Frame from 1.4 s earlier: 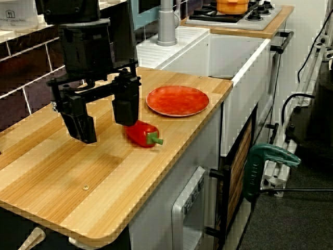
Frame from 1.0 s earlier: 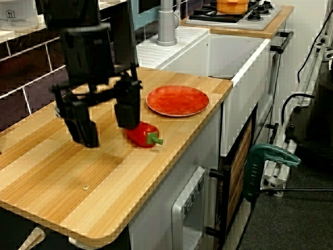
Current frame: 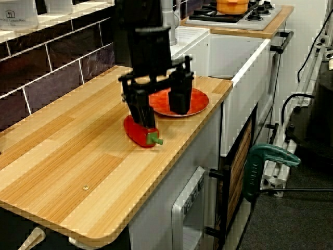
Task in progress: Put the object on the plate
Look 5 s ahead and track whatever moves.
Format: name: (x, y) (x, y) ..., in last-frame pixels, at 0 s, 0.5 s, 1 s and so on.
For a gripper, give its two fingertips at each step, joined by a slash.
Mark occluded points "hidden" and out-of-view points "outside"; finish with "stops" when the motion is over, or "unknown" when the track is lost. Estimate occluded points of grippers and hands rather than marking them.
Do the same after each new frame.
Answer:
red toy pepper: (142, 132) (142, 132) (142, 132) (142, 132) (156, 118) (173, 100) (191, 83) (194, 79) (187, 85) (185, 95) (184, 101)
black robot gripper: (149, 127)/(180, 113) (147, 123)/(177, 109) (140, 124)/(170, 111) (127, 133)/(157, 120) (139, 121)/(166, 110) (156, 105)/(180, 95) (173, 89)/(194, 80) (177, 86)/(196, 77) (171, 91)/(189, 83) (168, 97)/(191, 88) (166, 99)/(192, 88)

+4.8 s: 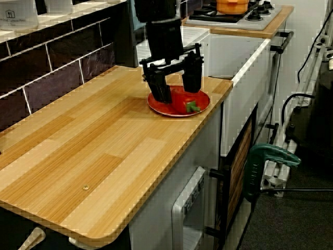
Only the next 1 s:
black robot gripper: (166, 102)/(192, 91) (165, 94)/(192, 83) (164, 87)/(192, 75)

